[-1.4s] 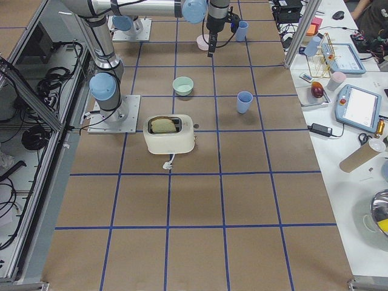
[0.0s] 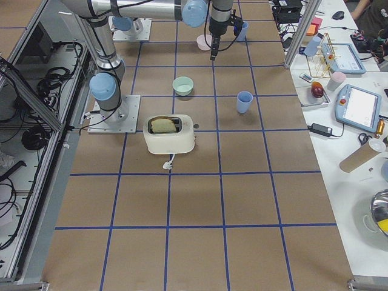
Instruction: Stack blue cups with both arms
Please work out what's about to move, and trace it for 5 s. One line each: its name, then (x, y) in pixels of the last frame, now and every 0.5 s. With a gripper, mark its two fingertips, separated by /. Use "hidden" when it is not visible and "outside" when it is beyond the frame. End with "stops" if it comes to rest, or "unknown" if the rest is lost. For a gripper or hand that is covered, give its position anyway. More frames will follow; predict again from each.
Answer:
blue cup: (244, 102) (244, 102) (244, 102) (244, 102) (244, 102) (244, 103) (243, 103) (242, 103) (241, 101) (246, 95) (248, 87)
blue cup: (241, 31) hidden hidden hidden hidden (241, 31) (242, 31) (242, 30) (242, 30) hidden (216, 56)
robot's left gripper: outside outside outside outside (229, 8)/(231, 16) (240, 18)/(240, 27) (242, 25)/(242, 33) (242, 30)/(242, 31) (242, 32)/(242, 33) (228, 50)/(228, 51) (216, 57)/(216, 58)
robot's right gripper: (214, 47)/(212, 60) (219, 50)/(217, 63) (237, 62)/(236, 75) (250, 78)/(251, 91) (248, 89)/(249, 102) (242, 95)/(243, 109) (240, 100)/(240, 112) (239, 105)/(239, 110) (241, 107)/(241, 108) (246, 102)/(246, 103) (249, 92)/(249, 93)

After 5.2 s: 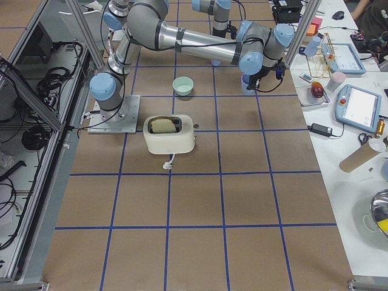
blue cup: (248, 84) (241, 63) (229, 42) (222, 36) (218, 38) (215, 39) (216, 41) (217, 42) (217, 46) (217, 49) (217, 50)
robot's left gripper: (217, 53)/(217, 56) (224, 20)/(228, 26) outside outside stops
robot's right gripper: (248, 88)/(248, 89) (243, 69)/(243, 70) (228, 42)/(228, 43) (215, 37)/(215, 37) (213, 40)/(213, 40) (213, 41)/(213, 42) (215, 42)/(214, 43) (215, 43)/(215, 44) (215, 43)/(215, 44) (222, 38)/(219, 45) (231, 34)/(228, 46)

